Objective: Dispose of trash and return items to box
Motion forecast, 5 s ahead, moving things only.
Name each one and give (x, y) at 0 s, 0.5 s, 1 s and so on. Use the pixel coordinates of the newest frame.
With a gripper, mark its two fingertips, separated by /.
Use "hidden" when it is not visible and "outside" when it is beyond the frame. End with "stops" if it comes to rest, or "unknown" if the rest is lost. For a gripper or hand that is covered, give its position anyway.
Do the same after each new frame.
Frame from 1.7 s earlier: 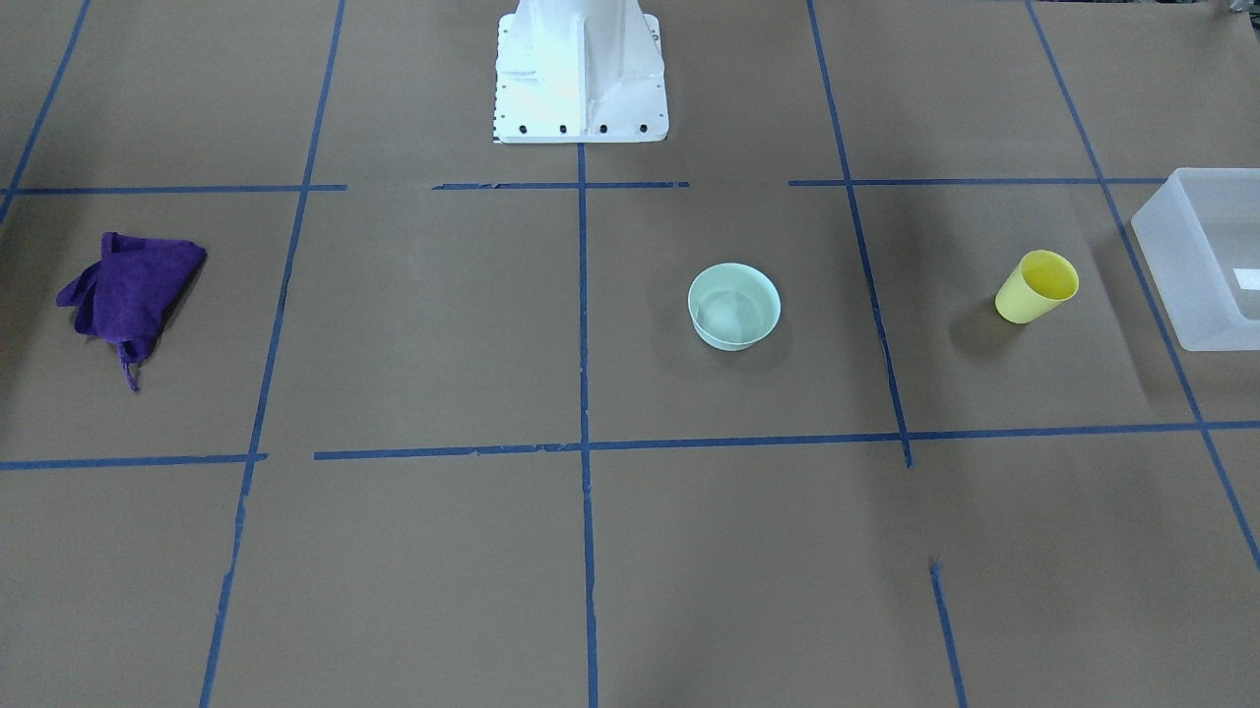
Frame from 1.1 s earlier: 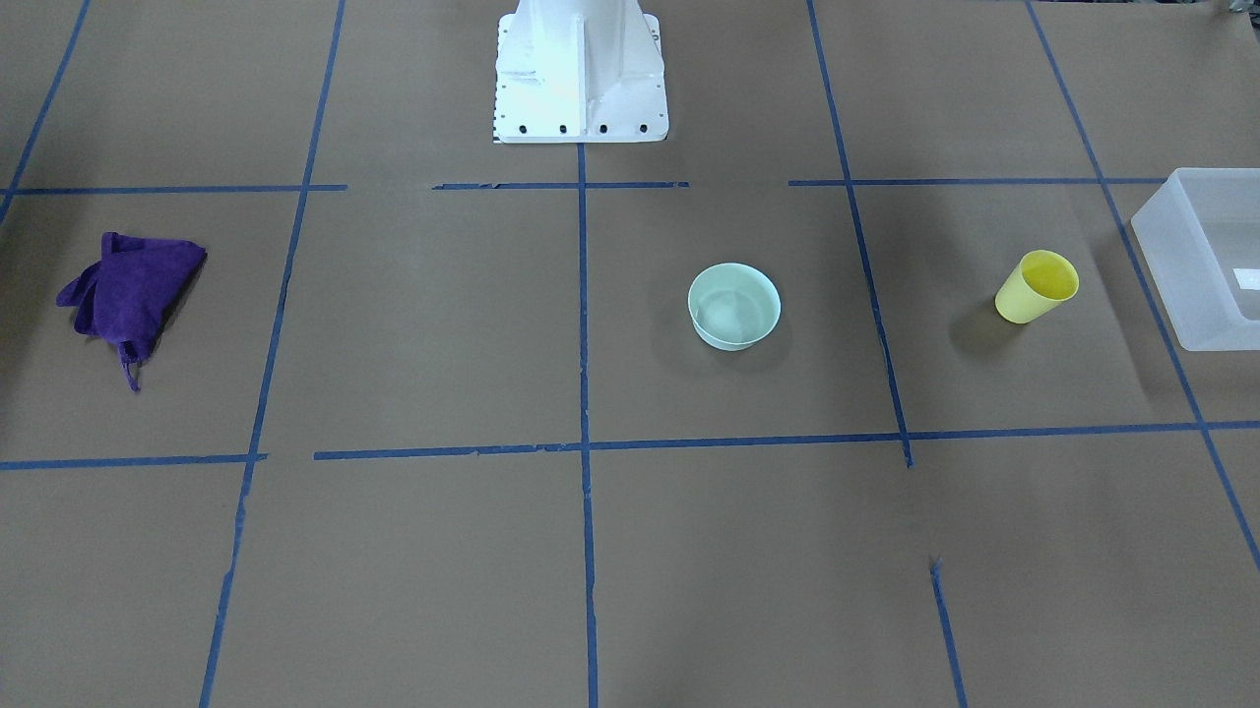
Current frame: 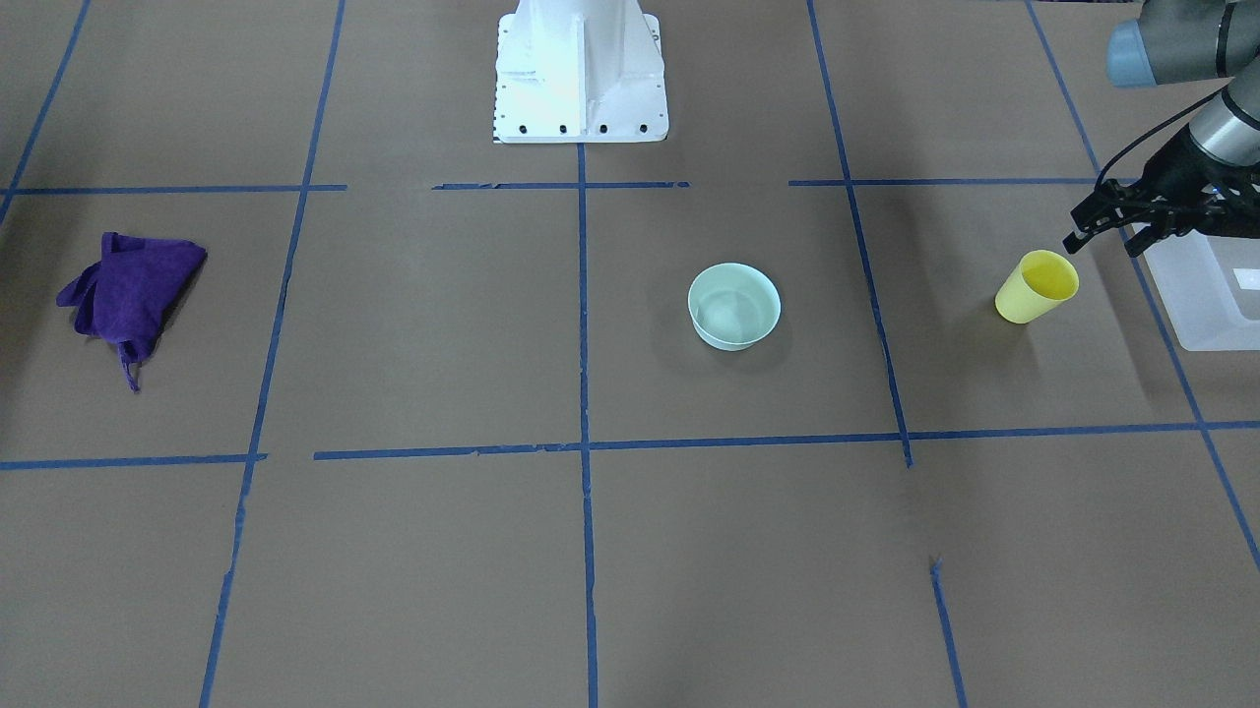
yellow cup: (1036, 287) (1036, 287) (1036, 287) (1036, 287) (1034, 282) (1032, 274) (1031, 266) (1035, 261) (1095, 267) (1165, 273) (1233, 278)
robot's left gripper: (1125, 255)/(1068, 250) (1111, 270)/(1055, 268) (1099, 276)/(1045, 273) (1087, 279)/(1040, 277) (1065, 286)/(1051, 285) (1055, 281)/(1053, 281) (1056, 265)/(1054, 265) (1062, 261)/(1059, 260) (1118, 263)/(1116, 263) (1219, 271)/(1217, 271) outside
robot's right gripper: outside outside outside outside outside outside outside outside outside (101, 292)/(31, 299) (169, 289)/(100, 294)

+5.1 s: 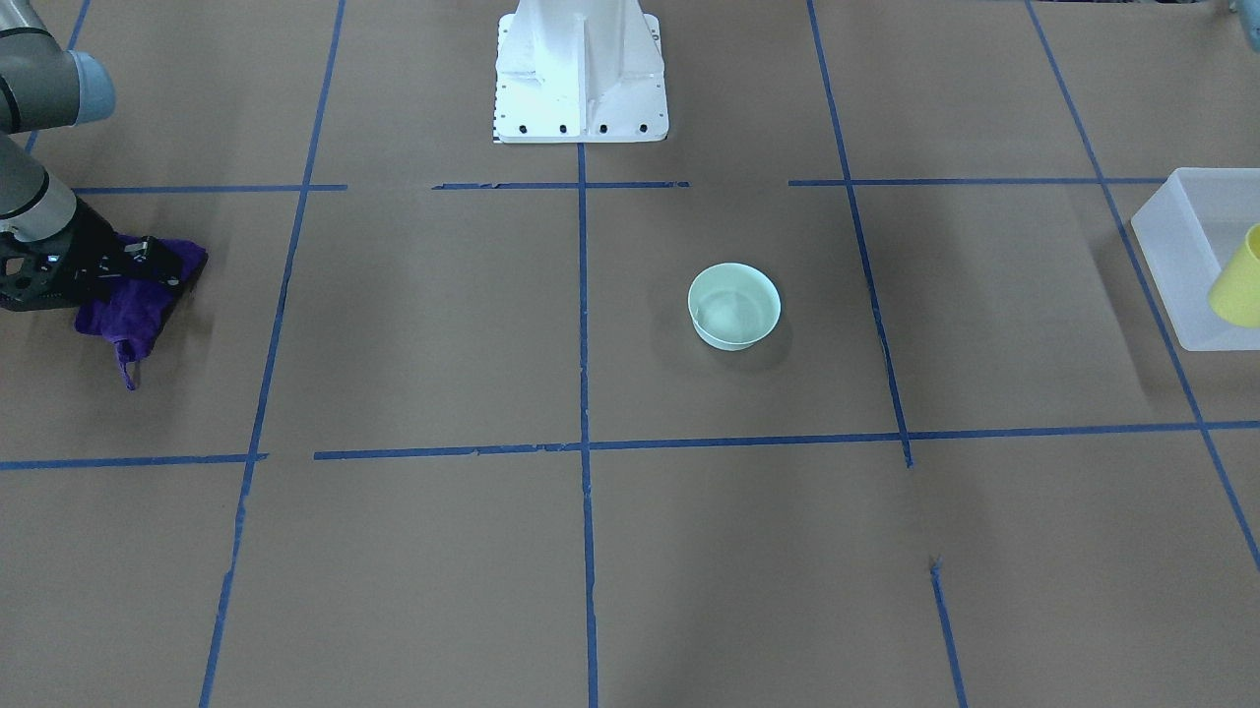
yellow cup: (1248, 279) hidden hidden hidden hidden (1250, 235) (1232, 229) (1230, 233) stops
purple cloth: (134, 293) (118, 283) (103, 273) (80, 263) (36, 250) (6, 242) hidden hidden hidden hidden hidden
robot's left gripper: outside outside outside outside outside outside (1257, 233)/(1254, 233) (1258, 237)/(1246, 235) outside/(1237, 234) outside/(1256, 216) outside/(1215, 226)
robot's right gripper: (173, 287)/(105, 292) (158, 282)/(120, 285) (124, 266)/(114, 267) (82, 251)/(73, 252) (21, 251)/(12, 251) outside outside outside outside outside outside

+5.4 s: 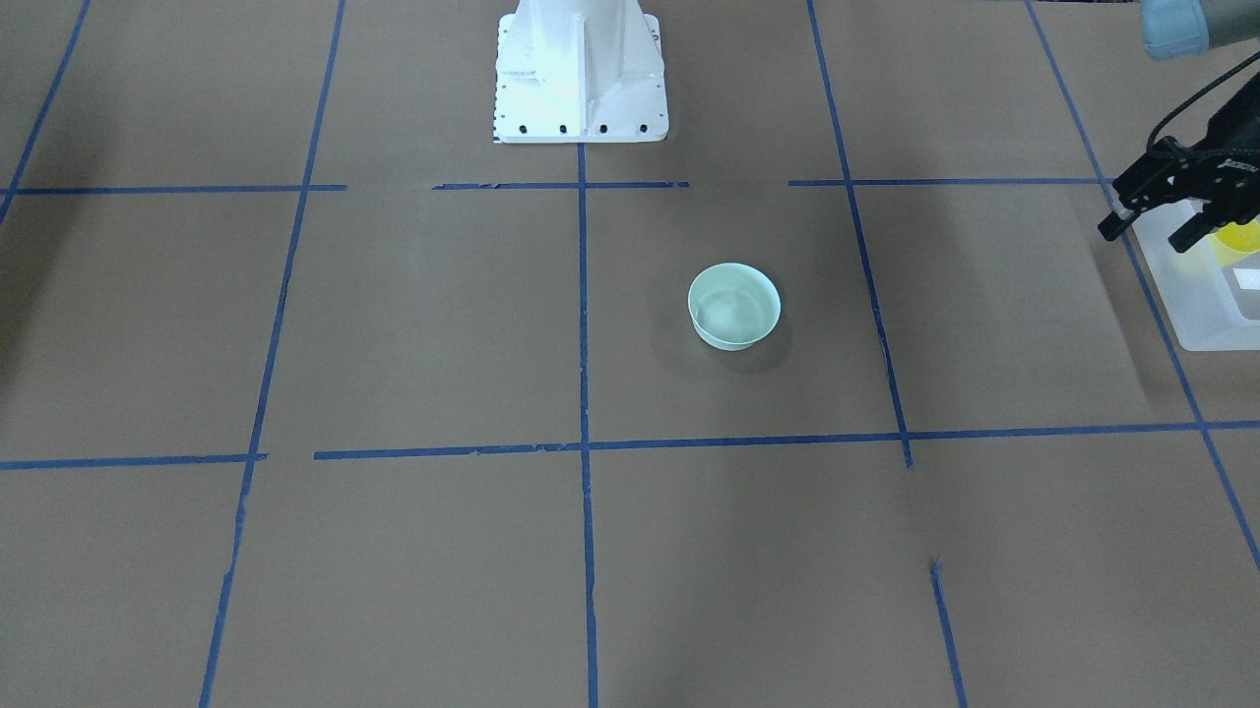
pale green bowl: (734, 307) (734, 307) (734, 307) (734, 307) (734, 307) (734, 307) (734, 307) (742, 304) (762, 297) (863, 302) (995, 312)
robot's left gripper: (1172, 249)/(1107, 237) (1081, 248)/(1023, 236) (963, 251)/(907, 243) (853, 250)/(795, 248) (801, 267)/(739, 276) (794, 279)/(735, 290) (791, 290)/(739, 303) (772, 300)/(758, 304) (781, 283)/(780, 284) (882, 303)/(880, 304) (1021, 317)/(1019, 317)

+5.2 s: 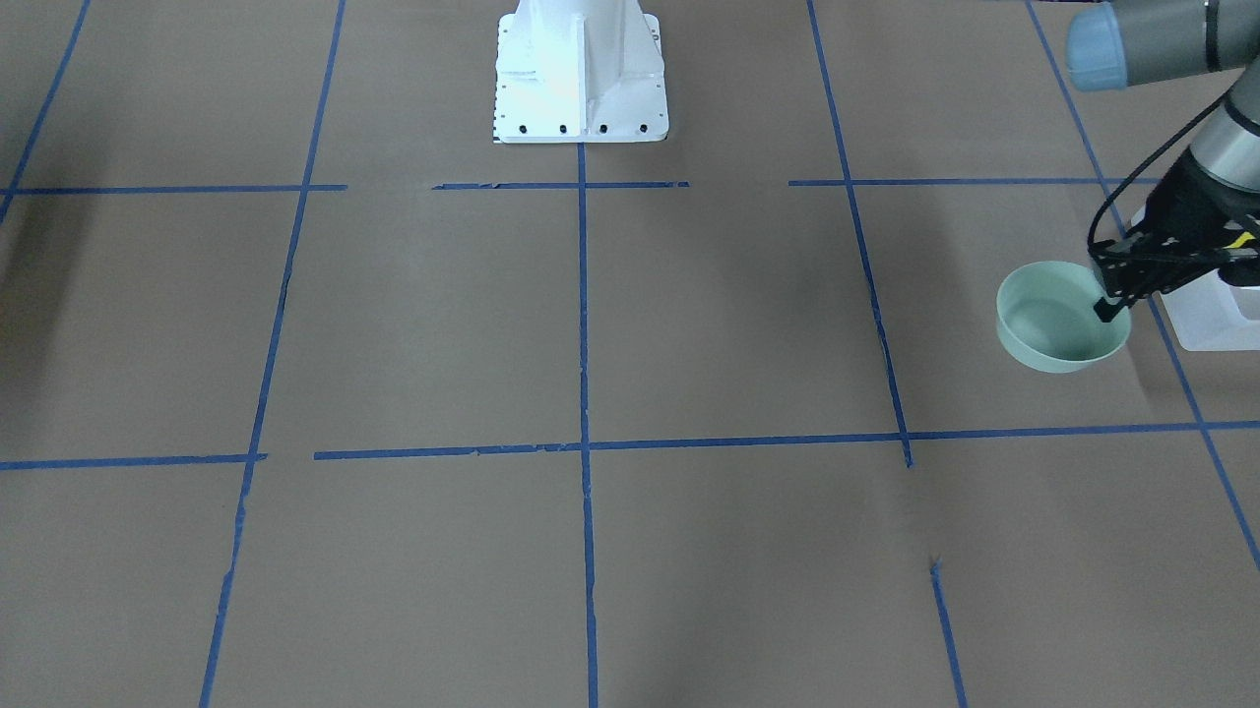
robot's left gripper: (1101, 317)/(1098, 317) outside outside outside outside outside outside outside outside outside outside

